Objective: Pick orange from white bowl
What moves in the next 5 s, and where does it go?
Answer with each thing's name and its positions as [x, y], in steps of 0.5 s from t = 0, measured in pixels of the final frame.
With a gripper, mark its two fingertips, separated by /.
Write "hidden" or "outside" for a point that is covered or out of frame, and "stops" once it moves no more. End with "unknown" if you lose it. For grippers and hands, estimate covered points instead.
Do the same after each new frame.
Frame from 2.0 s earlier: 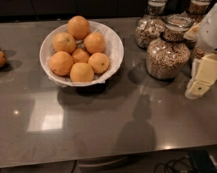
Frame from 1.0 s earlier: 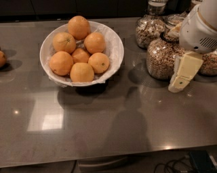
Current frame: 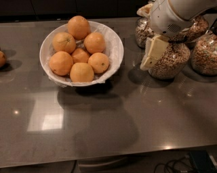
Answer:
robot gripper: [143, 68]/[138, 13] [142, 68]/[137, 13] [131, 61]/[126, 7] [115, 53]/[111, 1] [103, 48]/[100, 0] [101, 47]/[98, 0] [96, 44]/[94, 0] [91, 35]/[89, 0] [86, 33]/[84, 3] [82, 34]/[79, 8] [79, 36]/[75, 11]

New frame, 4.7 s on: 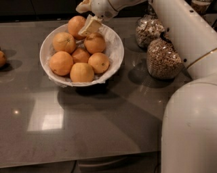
orange: [79, 28] [79, 28] [79, 28] [78, 27] [79, 27] [79, 27] [79, 27] [80, 26] [83, 21] [83, 22] [85, 24]
robot gripper: [81, 34]/[78, 10] [78, 37]/[74, 12] [76, 41]/[70, 15] [77, 41]/[71, 17] [78, 41]/[72, 19] [77, 40]/[72, 19] [77, 39]/[72, 19] [78, 37]/[73, 17] [82, 33]/[75, 11] [82, 35]/[74, 12] [84, 38]/[75, 14]

